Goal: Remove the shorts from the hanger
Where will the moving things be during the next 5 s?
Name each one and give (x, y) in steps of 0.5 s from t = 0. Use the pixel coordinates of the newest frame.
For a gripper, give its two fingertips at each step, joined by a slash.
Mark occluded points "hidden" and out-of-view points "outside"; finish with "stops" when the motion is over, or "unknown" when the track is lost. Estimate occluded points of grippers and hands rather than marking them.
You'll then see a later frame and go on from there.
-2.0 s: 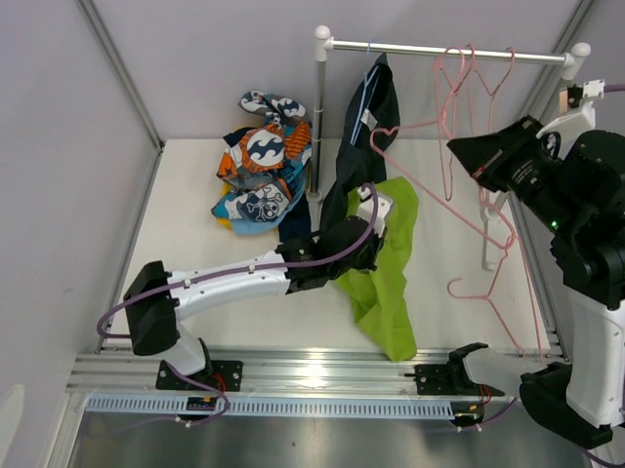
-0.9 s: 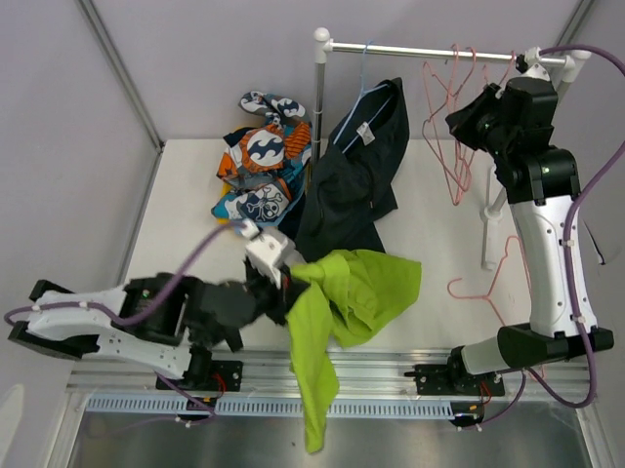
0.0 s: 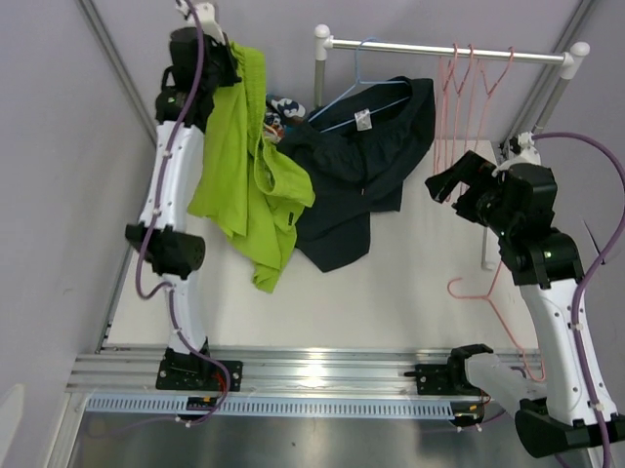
lime green shorts: (249, 172) (249, 181) (250, 190) (247, 193) stops
dark navy shorts: (355, 168) (353, 169) (352, 170) (352, 171) (366, 160) (382, 155) (389, 161) (391, 163) (395, 172) (402, 178) (407, 176)
blue wire hanger: (357, 100) (357, 102) (357, 103) (357, 102) (360, 96) (384, 97) (394, 106) (397, 108) (402, 113) (400, 118) (416, 116)
pink wire hanger: (445, 123) (441, 123) (437, 123) (431, 123) (434, 119) (433, 126) (444, 130) (448, 132) (455, 132) (459, 132) (471, 132)
pink wire hanger: (457, 123) (454, 123) (451, 123) (443, 123) (450, 117) (448, 125) (457, 129) (463, 132) (463, 132) (464, 132) (475, 132)
pink wire hanger: (481, 124) (486, 124) (490, 125) (478, 123) (479, 119) (479, 126) (485, 130) (490, 133) (493, 132) stops
robot's left gripper: (237, 63)/(237, 63) (267, 130)/(295, 128) (232, 158)/(267, 161) (233, 227)/(264, 236) (241, 239)/(270, 249) (290, 218)/(316, 238) (336, 219)/(359, 244) (356, 229)/(359, 232) (349, 266)/(349, 266) (349, 275)/(349, 275) (370, 205)/(370, 205)
robot's right gripper: (429, 180)/(460, 196) (375, 152)/(405, 156) (328, 123)/(362, 129) (326, 108)/(346, 113) (329, 119)/(330, 120) (363, 120)/(364, 120) (371, 126)/(372, 127) (375, 130)/(376, 130) (383, 119)/(384, 120) (379, 113)/(379, 113) (381, 127)/(381, 128)

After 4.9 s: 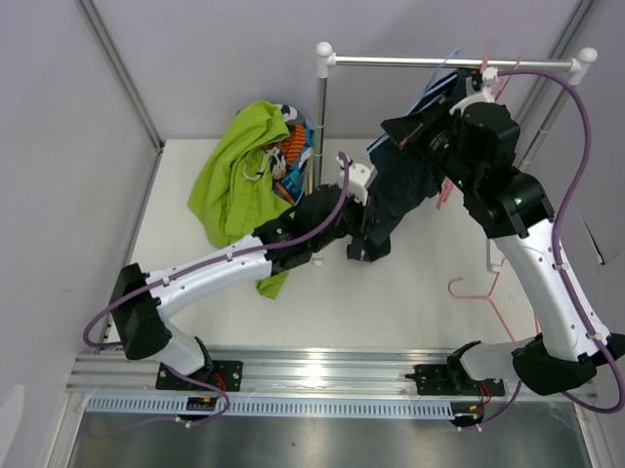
lime green shorts: (245, 193) (245, 193) (245, 193) (245, 193) (245, 193) (245, 193) (245, 193) (245, 193) (245, 193) (245, 200) (245, 211)
dark navy shorts: (407, 172) (403, 200) (394, 219) (388, 213) (387, 212) (381, 240) (381, 242) (377, 248) (338, 255) (298, 234) (269, 203)
blue wire hanger: (420, 111) (396, 133) (374, 128) (366, 134) (353, 128) (356, 102) (365, 96) (364, 103) (380, 123) (385, 120) (386, 117)
pink wire hanger: (466, 132) (491, 133) (492, 126) (484, 122) (483, 120) (483, 122) (482, 123) (485, 121) (487, 124) stops
pink wire hanger: (471, 132) (495, 133) (497, 126) (493, 121) (493, 119) (489, 122) (488, 123) (489, 121) (492, 124) stops
pink wire hanger: (493, 132) (503, 133) (507, 128) (505, 123) (505, 120) (501, 123) (497, 124) (498, 123) (501, 125) stops
white and silver clothes rack: (435, 145) (435, 146) (434, 143) (434, 143) (434, 143) (429, 135) (429, 134) (428, 134) (428, 136) stops
robot's left gripper: (374, 210)/(374, 210) (327, 258)/(327, 258) (313, 282)/(313, 282) (350, 249)/(350, 249) (340, 240)/(340, 240) (331, 290)/(331, 290) (335, 294)/(335, 294) (330, 291)/(330, 291) (304, 224)/(304, 224) (229, 79)/(229, 79) (244, 104)/(276, 102)
robot's right gripper: (385, 124)/(385, 124) (378, 126)/(378, 127) (348, 105)/(348, 106) (337, 103)/(337, 104) (336, 113)/(335, 114) (338, 91)/(338, 92) (349, 80)/(348, 81) (348, 92)/(348, 92) (360, 108)/(353, 141) (375, 164)/(375, 186) (421, 208)/(445, 211)

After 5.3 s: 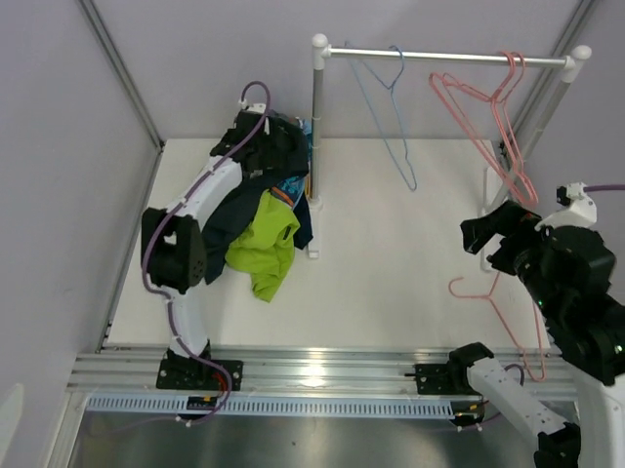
pink wire hanger: (506, 303) (506, 303) (506, 303) (506, 303) (506, 303) (506, 303) (503, 301) (502, 300) (501, 299) (499, 274) (497, 249)
robot's left gripper: (249, 161)/(280, 160) (242, 183)/(276, 185) (239, 240)/(270, 246) (242, 250)/(272, 257) (243, 251)/(273, 258) (243, 250)/(273, 257) (244, 250)/(274, 258) (244, 250)/(274, 258) (243, 250)/(273, 257) (253, 251)/(281, 261) (341, 266)/(356, 291)
robot's right gripper: (463, 222)/(501, 238) (454, 269)/(488, 293) (435, 295)/(460, 321) (437, 271)/(460, 293) (446, 268)/(462, 285) (443, 278)/(454, 290) (447, 278)/(450, 282) (446, 275)/(447, 276) (450, 272)/(450, 272) (473, 242)/(473, 242) (482, 233)/(482, 233)

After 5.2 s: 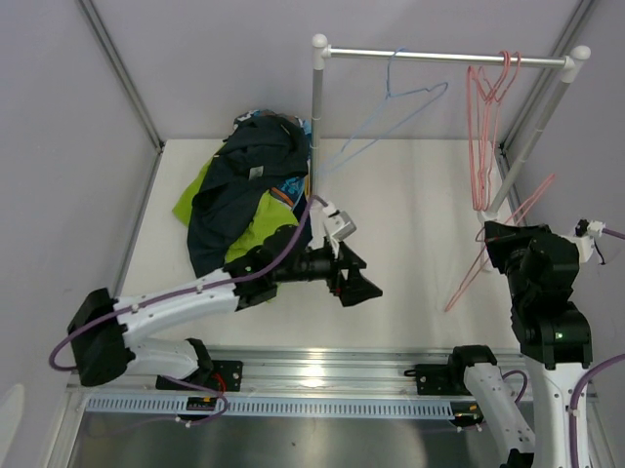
pink wire hanger: (496, 242) (492, 242) (476, 240) (454, 245) (413, 268) (344, 245) (310, 189) (336, 169) (328, 130) (324, 113) (331, 121)
pink wire hanger: (487, 129) (482, 128) (484, 128) (481, 127) (479, 126) stops
pink wire hanger: (494, 130) (490, 129) (490, 129) (487, 128) (486, 127) (486, 127) stops
robot's left gripper: (367, 266)/(382, 291) (437, 250)/(453, 277) (455, 261)/(470, 291) (460, 274)/(460, 274) (421, 300)/(421, 300) (338, 299)/(338, 299) (307, 211)/(307, 211) (341, 204)/(341, 204) (347, 137)/(347, 137) (338, 132)/(338, 132) (329, 140)/(353, 139)
robot's right gripper: (489, 224)/(489, 224) (492, 222)/(492, 222) (481, 222)/(481, 222) (477, 221)/(477, 221) (485, 212)/(486, 243) (527, 231)/(526, 258) (541, 243)/(538, 268) (561, 254)/(557, 279) (572, 258)/(566, 283) (565, 263)/(562, 287) (549, 259)/(549, 285)

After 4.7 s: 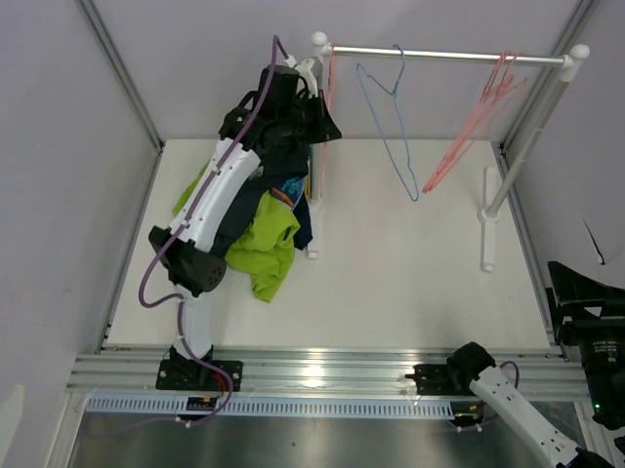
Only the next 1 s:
robot's left gripper: (340, 136)/(340, 136) (320, 147)/(352, 147) (247, 187)/(279, 201)
robot's right gripper: (553, 260)/(552, 286) (548, 258)/(548, 284) (484, 224)/(506, 238)

